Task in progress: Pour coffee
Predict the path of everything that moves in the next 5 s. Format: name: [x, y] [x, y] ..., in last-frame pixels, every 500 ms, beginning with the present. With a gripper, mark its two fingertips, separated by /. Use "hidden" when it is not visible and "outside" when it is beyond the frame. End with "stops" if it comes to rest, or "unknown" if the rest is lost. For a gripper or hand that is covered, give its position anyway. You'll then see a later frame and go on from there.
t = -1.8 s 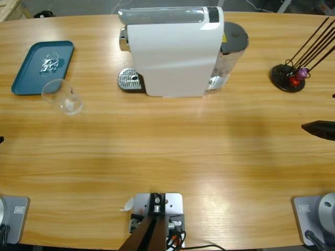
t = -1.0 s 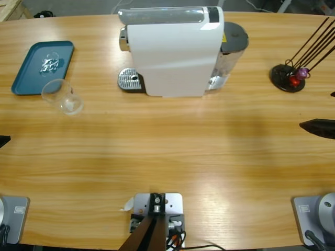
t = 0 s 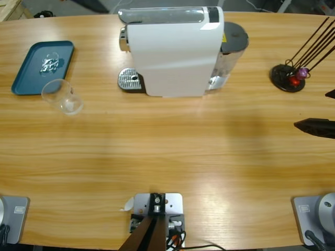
silver coffee machine lever: [161, 16] [161, 16] [161, 16] [161, 16] [161, 16] [162, 15] [162, 13] [183, 5] [199, 3] stops
robot's left gripper: [97, 3]/outside [96, 22]/outside [107, 2]/outside [109, 2]/outside [114, 6]/[114, 6] [112, 5]/[112, 5] outside outside outside [81, 57]/[88, 102] [85, 53]/[93, 97]
robot's right gripper: [312, 123]/outside [312, 122]/outside [310, 122]/outside [310, 122]/outside [310, 122]/outside [310, 122]/outside [310, 121]/outside [309, 121]/outside [325, 69]/outside [306, 79]/outside [298, 79]/[320, 83]

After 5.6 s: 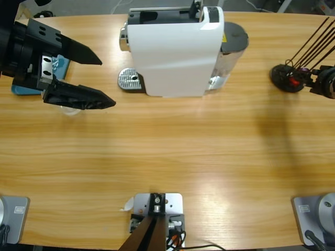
purple coffee capsule: [302, 74] [302, 74] [302, 74] [311, 64] [323, 52] [330, 44] hidden hidden [126, 27] [141, 13] [141, 3]
robot's left gripper: [87, 54]/[95, 98] [87, 60]/[95, 103] [87, 60]/[96, 102] [88, 68]/[97, 109] [90, 68]/[100, 108] [91, 70]/[101, 110] [91, 71]/[100, 112] [28, 52]/[36, 91] [5, 55]/[16, 88] [7, 60]/[18, 93] [9, 65]/[20, 98]
robot's right gripper: [305, 76]/[323, 79] [308, 76]/[316, 77] [313, 76]/[313, 76] [313, 75]/[313, 75] [327, 64]/[327, 64] outside outside [289, 39]/[289, 39] [156, 14]/[156, 14] [161, 3]/[161, 3] outside

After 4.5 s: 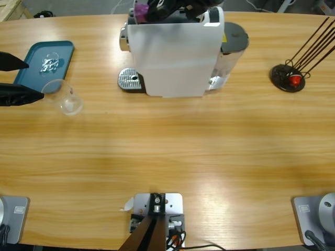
purple coffee capsule: [141, 13] [141, 3] [143, 5] [147, 13] hidden hidden hidden hidden hidden hidden hidden
robot's left gripper: [7, 60]/[18, 93] [9, 65]/[20, 98] [11, 70]/[23, 101] [13, 72]/[25, 104] [14, 71]/[26, 102] [16, 70]/[26, 103] [17, 70]/[26, 103] [17, 71]/[26, 103] [18, 72]/[27, 105] [21, 77]/[29, 111] [21, 77]/[29, 112]
robot's right gripper: [161, 3]/[161, 3] outside outside [151, 27]/outside [155, 5]/outside [211, 35]/[211, 35] outside outside outside outside outside

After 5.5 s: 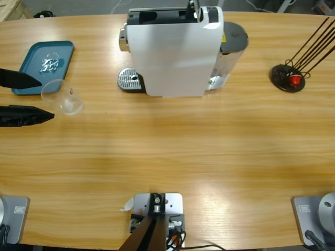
silver coffee machine lever: [196, 3] [183, 4] [170, 5] [162, 7] [160, 9] [160, 12] [160, 16] stops
robot's left gripper: [22, 79]/[30, 114] [22, 80]/[30, 115] [22, 81]/[30, 115] [23, 82]/[31, 116] [23, 82]/[31, 116] [23, 82]/[31, 116] [23, 82]/[31, 116] [14, 75]/[26, 107] [1, 93]/[25, 115] [17, 84]/[42, 102] [38, 90]/[56, 103]
robot's right gripper: outside outside outside outside [140, 5]/[140, 5] [144, 10]/[144, 10] [128, 16]/[159, 19] outside outside [176, 9]/outside [177, 11]/outside

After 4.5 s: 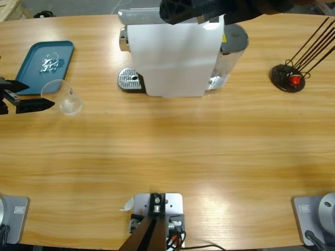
clear cup: [62, 97] [63, 97] [65, 97] [65, 97] [66, 98] [79, 90] [101, 77] [116, 68] [122, 64] [122, 64] [124, 70]
robot's left gripper: [17, 84]/[42, 102] [38, 90]/[56, 103] [43, 92]/[64, 107] [44, 85]/[66, 101] [52, 90]/[63, 98] [62, 71]/[72, 84] [93, 50]/[98, 66] [112, 48]/[116, 62] [116, 48]/[121, 63] [118, 49]/[123, 66] [120, 48]/[126, 74]
robot's right gripper: [176, 9]/outside [177, 11]/outside [174, 8]/outside [173, 11]/outside [171, 16]/outside [174, 29]/[223, 11] [193, 30]/[240, 13] [204, 33]/[249, 17] [206, 32]/[251, 16] [203, 31]/[248, 16] [202, 31]/[247, 16]

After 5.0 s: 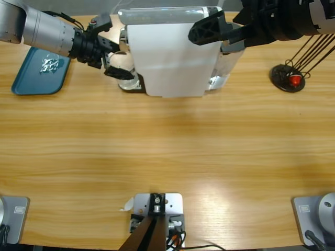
robot's left gripper: [120, 48]/[126, 74] [111, 52]/[117, 76] [67, 52]/[80, 74] [69, 76]/[81, 102] [67, 79]/[80, 105] [59, 74]/[74, 100] [58, 69]/[72, 96] stops
robot's right gripper: [202, 31]/[247, 16] [200, 31]/[245, 16] outside outside outside outside outside outside outside [224, 3]/[225, 3] outside

